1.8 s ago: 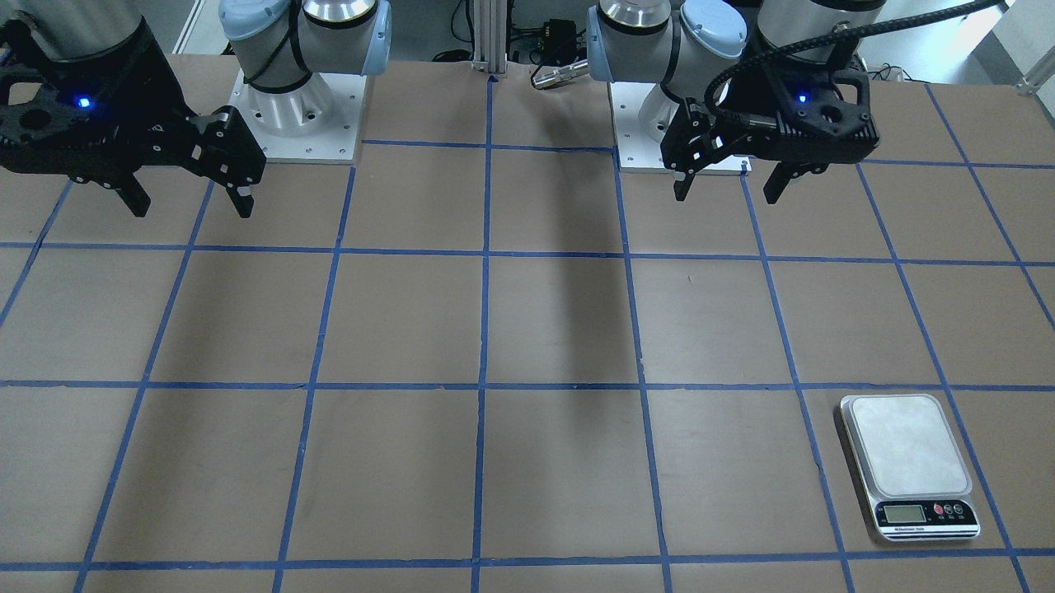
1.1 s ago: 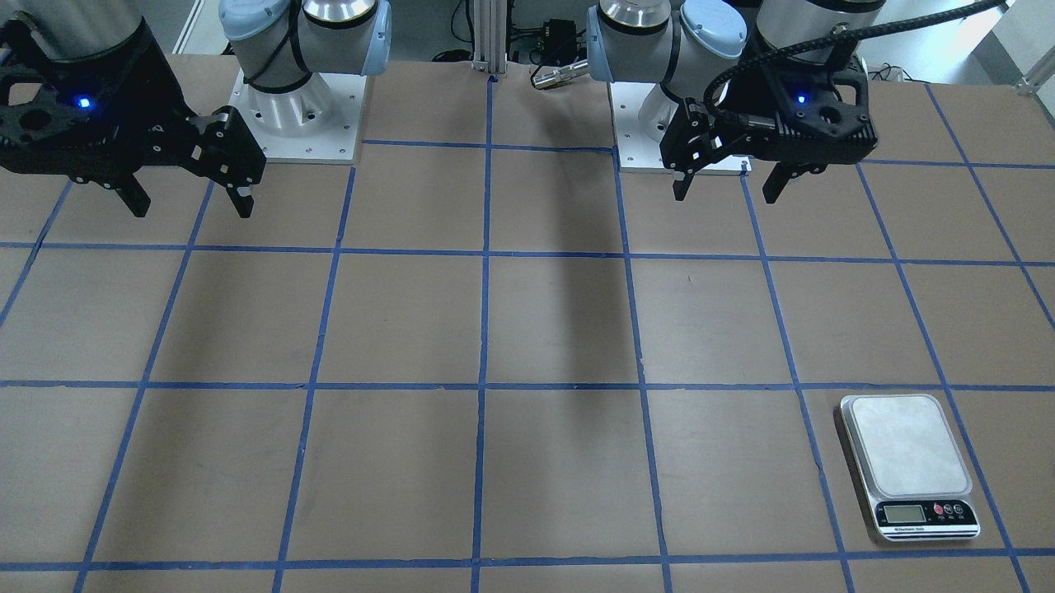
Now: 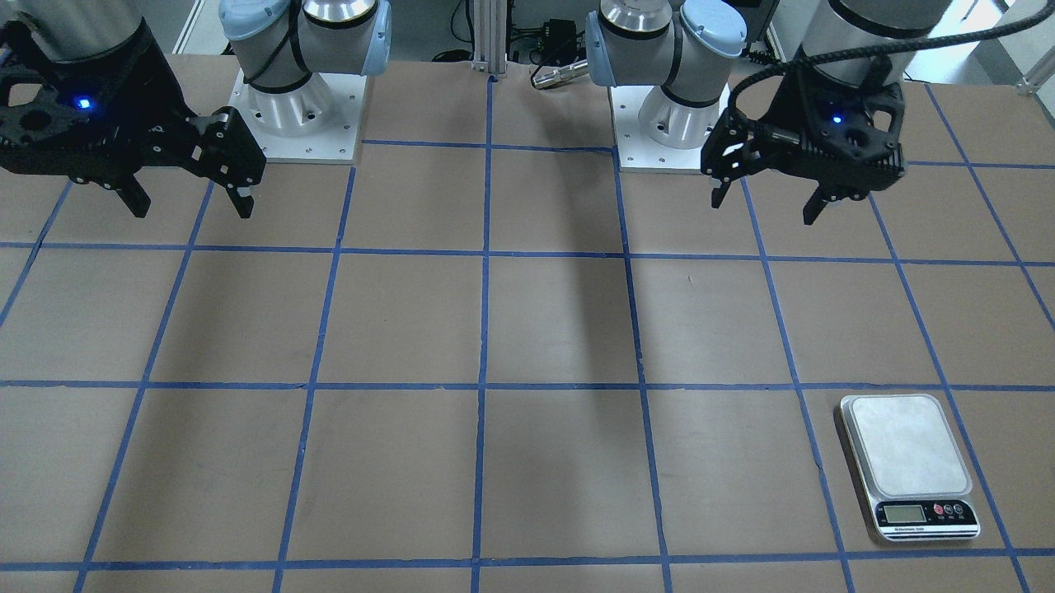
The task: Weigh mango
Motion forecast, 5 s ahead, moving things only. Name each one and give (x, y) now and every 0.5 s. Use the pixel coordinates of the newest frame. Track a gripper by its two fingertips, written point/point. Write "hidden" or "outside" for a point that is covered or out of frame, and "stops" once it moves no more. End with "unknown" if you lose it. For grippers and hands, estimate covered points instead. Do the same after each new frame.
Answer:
robot's left gripper: (799, 219)/(716, 204) (902, 303)/(824, 269) (993, 384)/(926, 332) outside/(1015, 374) outside outside outside outside outside outside outside

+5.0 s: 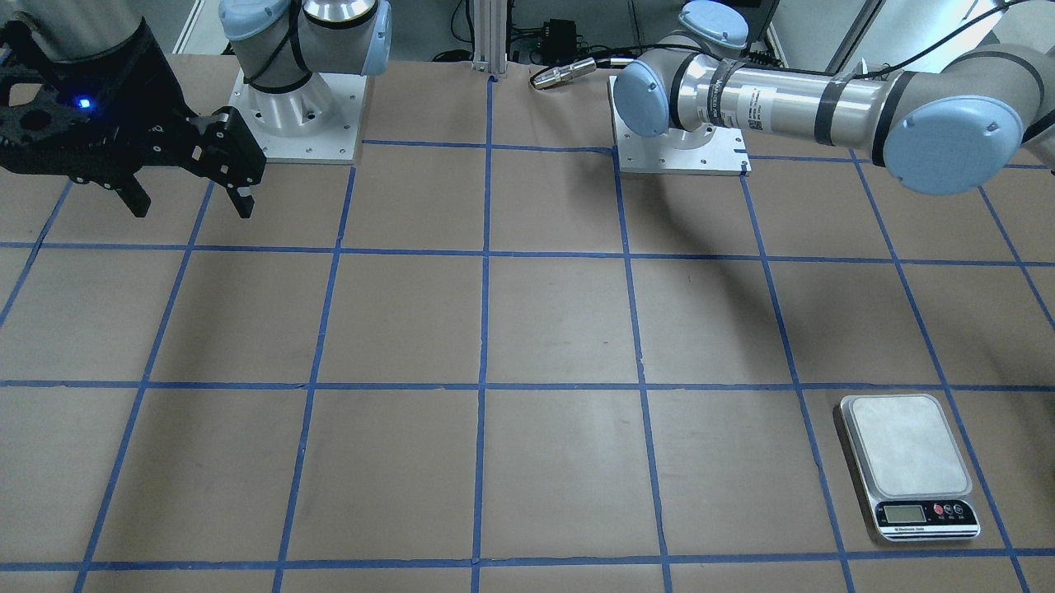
red-yellow mango: hidden hidden hidden hidden hidden (978, 434) (958, 435) (938, 436) stops
robot's left gripper: outside outside outside outside (1033, 476)/(1012, 435) (972, 464)/(953, 424) (949, 471)/(930, 432) (932, 468)/(915, 430) (929, 468)/(912, 430) (930, 473)/(908, 424) (960, 469)/(928, 409)

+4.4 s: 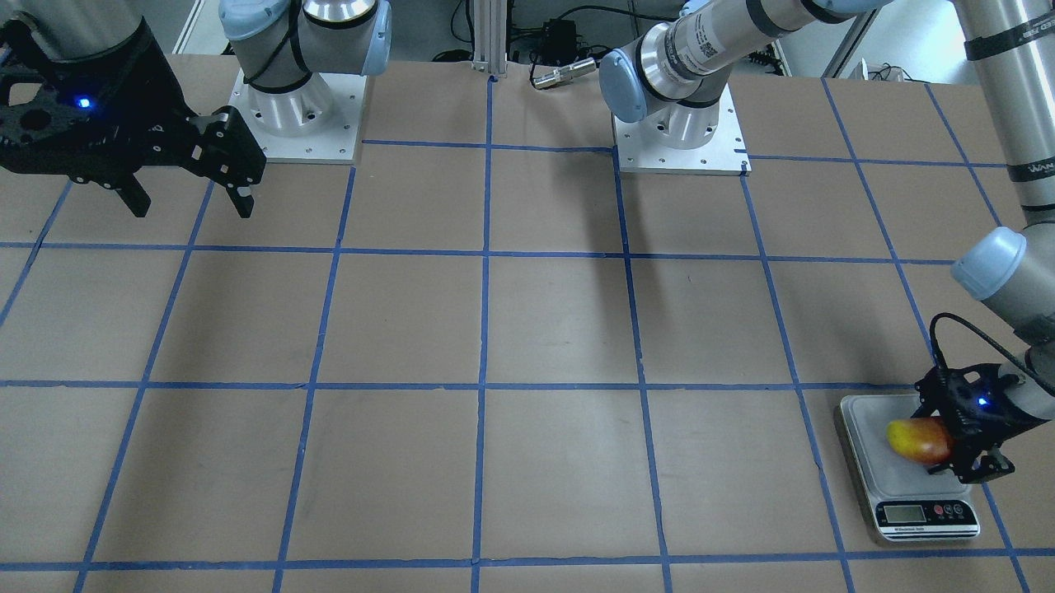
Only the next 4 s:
robot's left gripper: (928, 471)/(908, 427) (957, 472)/(926, 413) (984, 423)/(945, 361) (1004, 310)/(956, 249) (994, 234)/(932, 180) (893, 214)/(821, 169) (779, 204)/(702, 176) (734, 205)/(654, 194) (737, 209)/(656, 203)

